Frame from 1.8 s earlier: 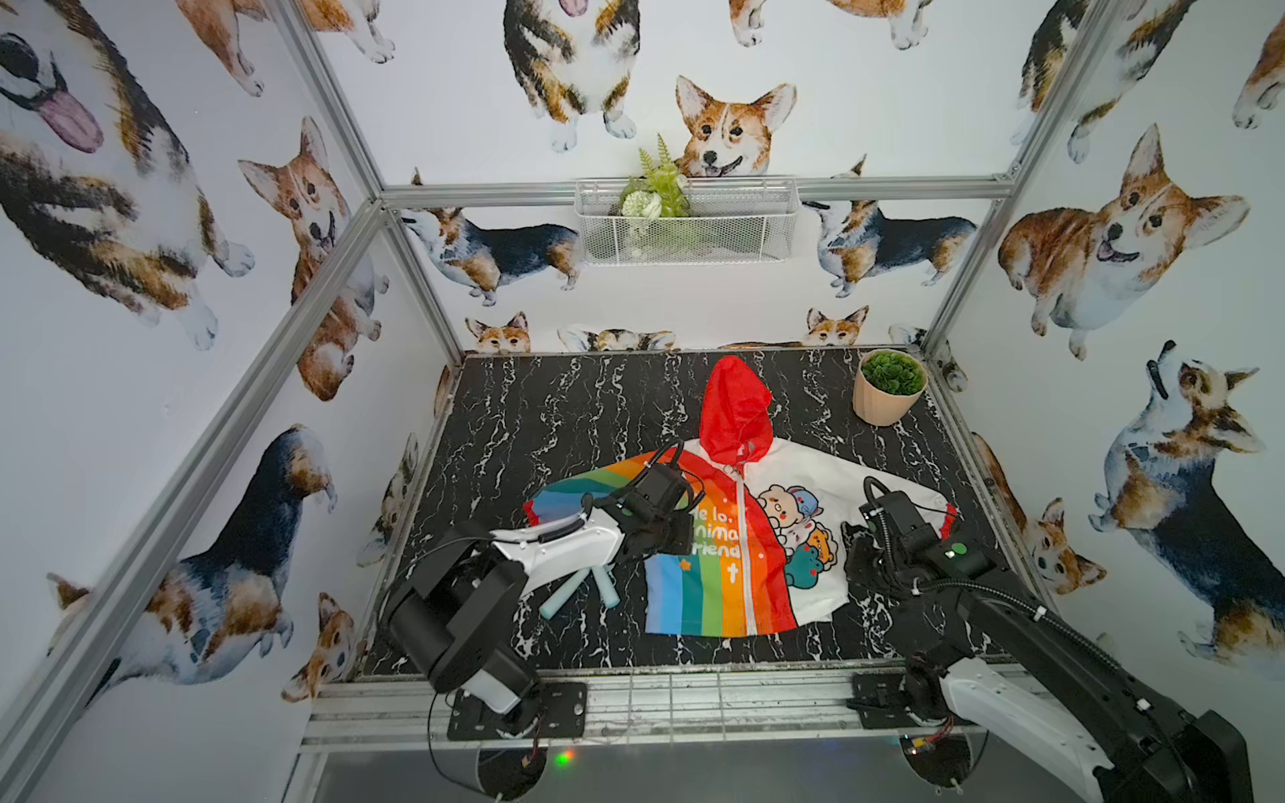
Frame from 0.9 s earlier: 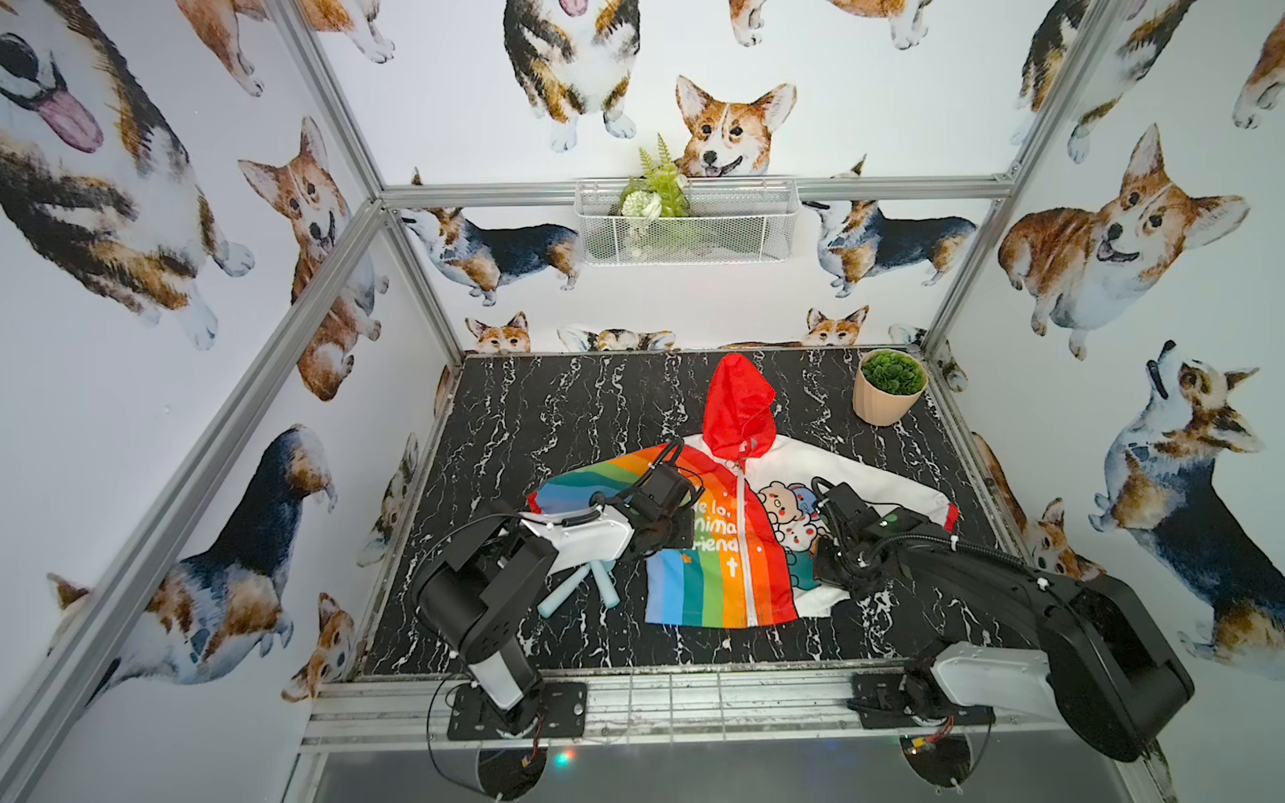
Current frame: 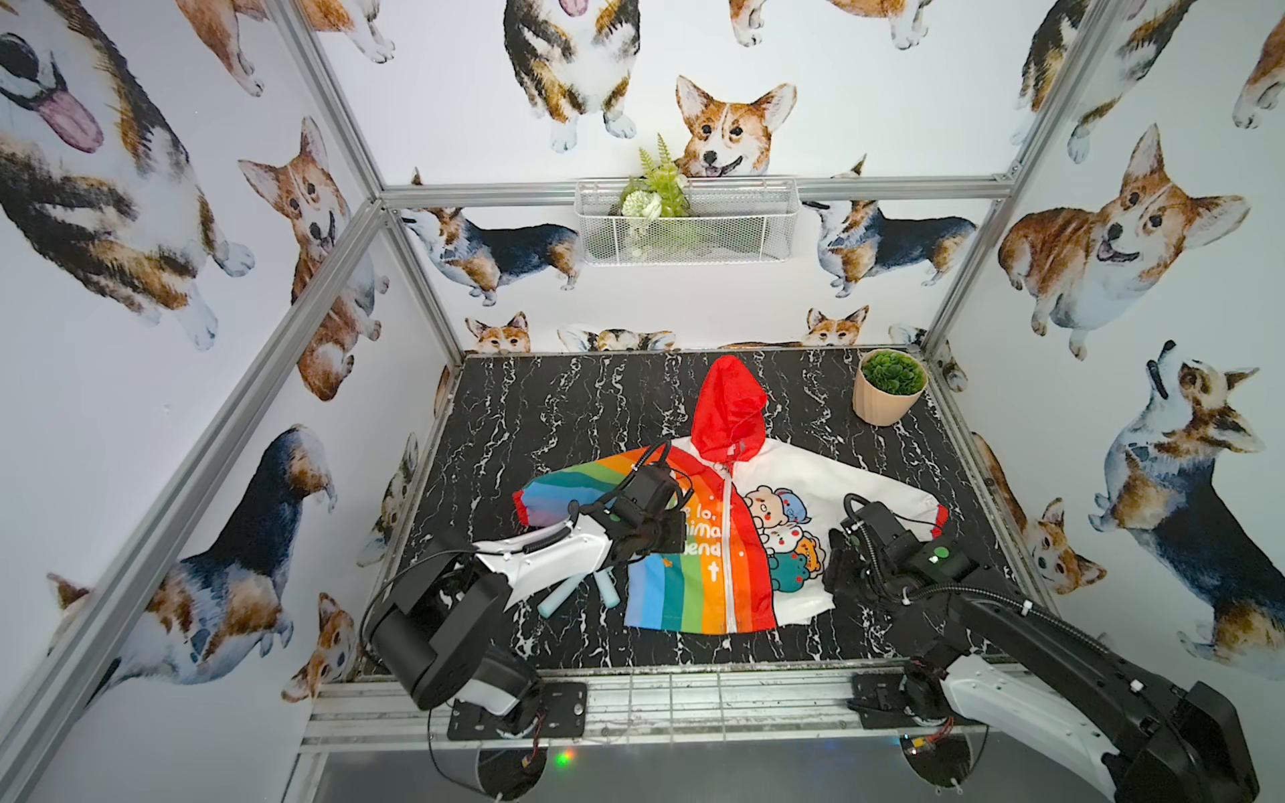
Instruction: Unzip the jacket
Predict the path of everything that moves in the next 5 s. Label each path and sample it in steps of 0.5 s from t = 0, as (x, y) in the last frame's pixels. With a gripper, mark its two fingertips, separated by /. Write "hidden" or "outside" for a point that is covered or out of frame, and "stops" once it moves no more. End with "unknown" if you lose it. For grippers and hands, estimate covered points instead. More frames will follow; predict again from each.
robot's left gripper: (680, 532)/(682, 532) (680, 537)/(680, 537) (680, 535)/(680, 535) (679, 535)/(679, 535) (667, 525)/(675, 526) (654, 532)/(656, 532) (626, 464)/(638, 461) (561, 476)/(568, 472) (556, 477)/(562, 473) (544, 463)/(570, 448) (669, 393)/(700, 392)
robot's right gripper: (822, 579)/(860, 594) (812, 593)/(827, 600) (834, 581)/(835, 581) (839, 586)/(864, 592) (813, 561)/(814, 562) (803, 544)/(803, 544) (827, 488)/(830, 490) (836, 483)/(836, 484) (835, 471)/(836, 471) (826, 452)/(843, 460) (766, 409)/(781, 416)

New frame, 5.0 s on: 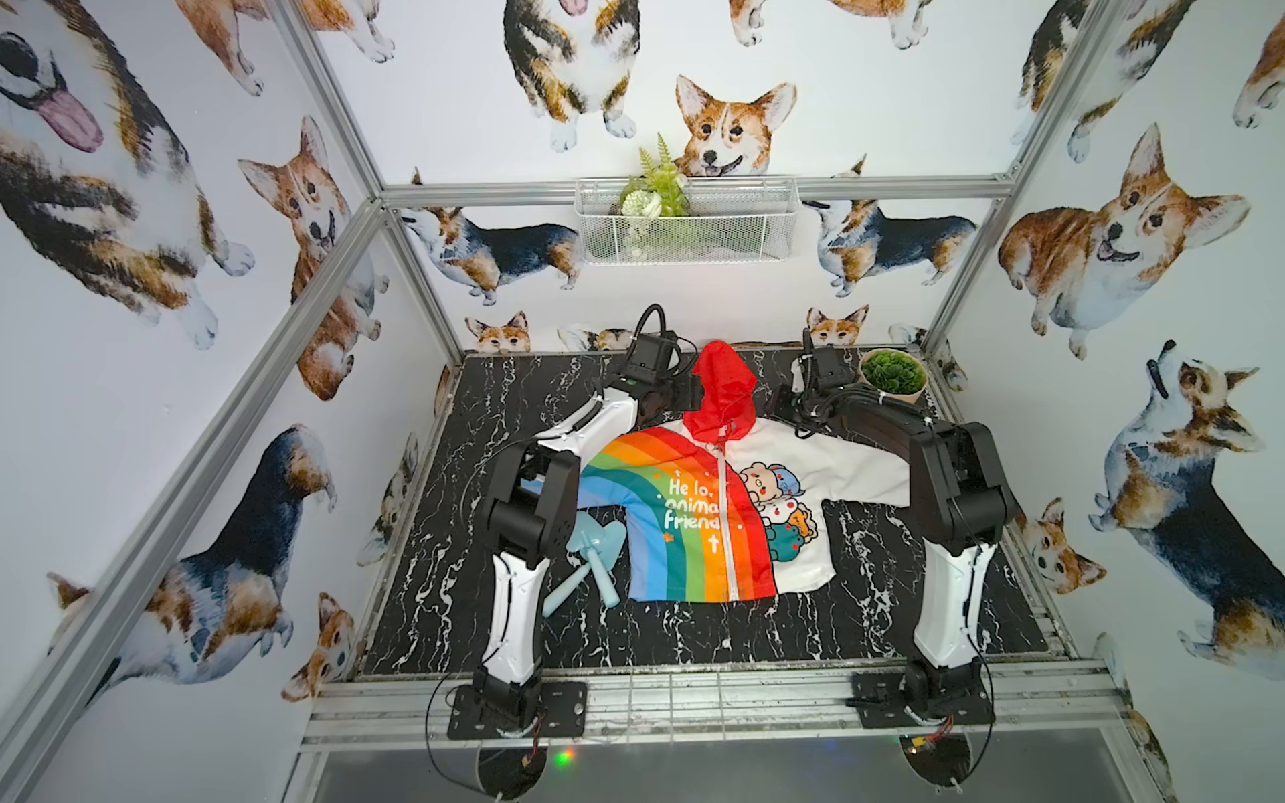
robot's left gripper: (673, 391)/(704, 391) (686, 399)/(707, 399) (682, 402)/(682, 402) (666, 407)/(676, 403) (649, 383)/(681, 378) (633, 422)/(665, 420) (627, 419)/(658, 416) (629, 419)/(659, 416) (631, 420)/(661, 417) (660, 422)/(686, 421) (689, 422)/(711, 423)
robot's right gripper: (764, 408)/(779, 415) (752, 408)/(765, 414) (762, 417)/(762, 418) (764, 418)/(765, 418) (762, 411)/(773, 415) (708, 443)/(721, 442) (708, 450)/(722, 446) (710, 445)/(719, 443) (713, 443)/(719, 442) (727, 441)/(727, 441) (724, 441)/(724, 441)

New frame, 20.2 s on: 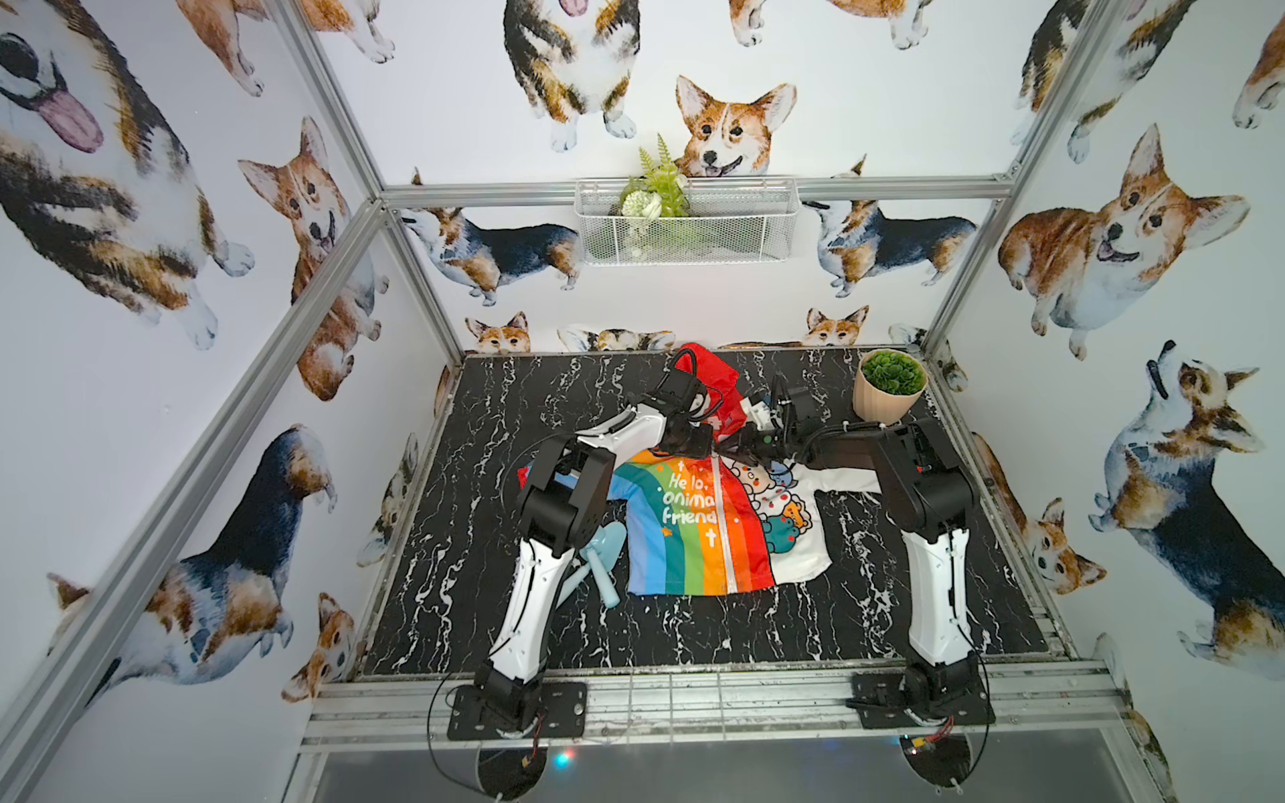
robot's right gripper: (716, 449)/(718, 451) (715, 450)/(717, 451) (716, 452)/(716, 452) (719, 453)/(719, 454) (718, 453)/(719, 453) (718, 453)/(718, 453) (715, 462)/(715, 462) (717, 474)/(717, 474) (717, 487)/(717, 487) (725, 497)/(725, 497) (725, 503)/(725, 503)

